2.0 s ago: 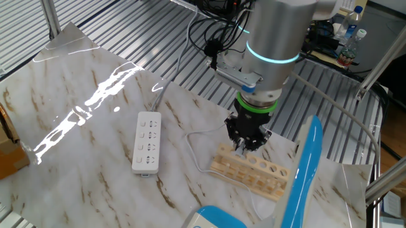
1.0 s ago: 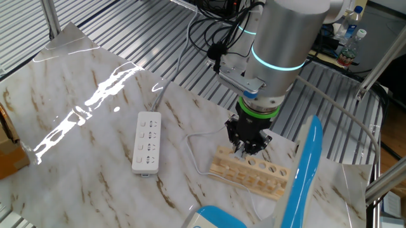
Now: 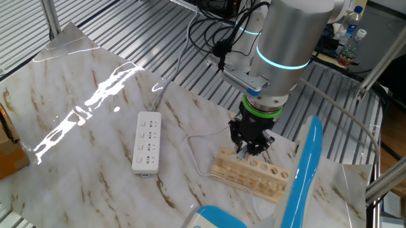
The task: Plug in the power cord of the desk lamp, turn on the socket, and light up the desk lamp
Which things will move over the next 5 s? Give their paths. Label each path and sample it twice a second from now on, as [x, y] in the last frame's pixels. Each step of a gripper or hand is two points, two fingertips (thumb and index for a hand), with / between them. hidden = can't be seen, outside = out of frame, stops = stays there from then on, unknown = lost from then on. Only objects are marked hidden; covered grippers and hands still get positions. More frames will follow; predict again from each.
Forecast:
gripper: [247, 156]/[241, 151] [251, 159]/[240, 150] [253, 156]/[241, 148] [253, 156]/[241, 148] [253, 156]/[241, 148] [253, 156]/[241, 148] [253, 157]/[241, 149] [254, 153]/[241, 146] [246, 149]/[234, 142] [233, 140]/[221, 133] [222, 134]/[210, 127]

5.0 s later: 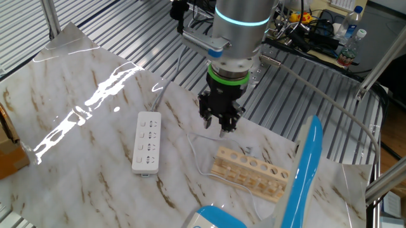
human hand: outside outside [198, 198]/[213, 189] [221, 173]/[237, 163] [227, 164]/[242, 157] [233, 156]/[247, 151] [237, 151]/[250, 147] [238, 150]/[248, 147] [239, 150]/[247, 147] [236, 151]/[244, 148] [235, 150]/[244, 149]
gripper: [220, 134]/[208, 127] [215, 128]/[203, 121] [210, 127]/[203, 123] [205, 125]/[205, 125] stops

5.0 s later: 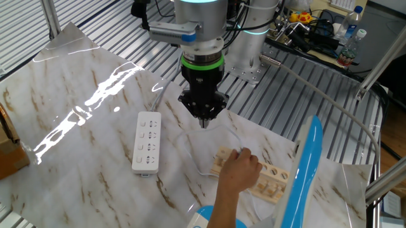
gripper: [205, 126]/[205, 126] [205, 126]/[205, 126] [205, 126]/[205, 126] [205, 127]/[205, 127] [206, 125]/[206, 125] [211, 123]/[211, 123] [216, 125]/[216, 125] [230, 127]/[230, 127] [240, 128]/[234, 126] [249, 136]/[235, 131] [251, 142]/[237, 136]

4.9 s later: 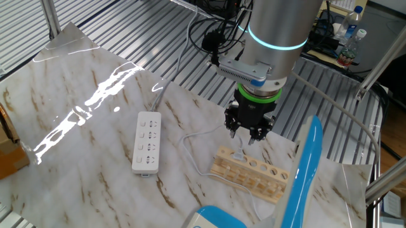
white power plug: [239, 155] [239, 155] [239, 155] [239, 154] [239, 154] [240, 154] [240, 155] [240, 154] [241, 150] [238, 144] [232, 136]
gripper: [250, 141]/[236, 136] [251, 145]/[237, 140] [250, 148]/[237, 143] [248, 151]/[238, 147] [247, 152]/[240, 149] [246, 153]/[240, 151] [246, 153]/[240, 151] [246, 153]/[240, 151] [247, 150]/[241, 147] [248, 143]/[242, 140] [243, 135]/[238, 131]

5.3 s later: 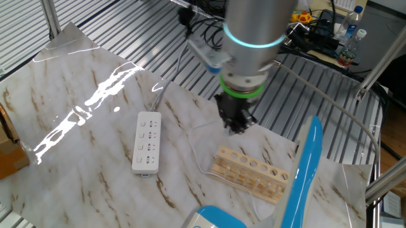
white power plug: [228, 131] [217, 131] [198, 134] [182, 138] [168, 141] [164, 142] [166, 142] [165, 142] [163, 144] [158, 145] [149, 147]
gripper: [233, 131]/[229, 127] [218, 131]/[215, 126] [199, 133]/[199, 128] [179, 138]/[179, 132] [168, 142]/[169, 136] [167, 143]/[168, 137] [167, 144]/[168, 138] [167, 144]/[168, 138] [168, 143]/[169, 137] [156, 145]/[157, 139] [150, 147]/[152, 142]

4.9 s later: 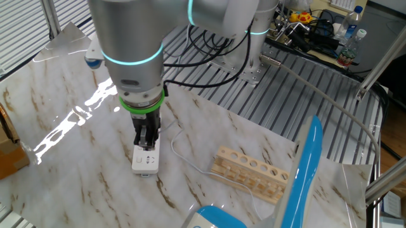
white power plug: [148, 146] [150, 150] [150, 152] [149, 154] [148, 156] [148, 158] [148, 157] [147, 159] [147, 156] stops
gripper: [150, 147]/[152, 142] [152, 151]/[153, 145] [152, 154]/[153, 149] [150, 155]/[151, 150] [150, 156]/[151, 151] [150, 158]/[151, 152] [150, 158]/[152, 152] [150, 158]/[152, 153] [150, 155]/[152, 150] stops

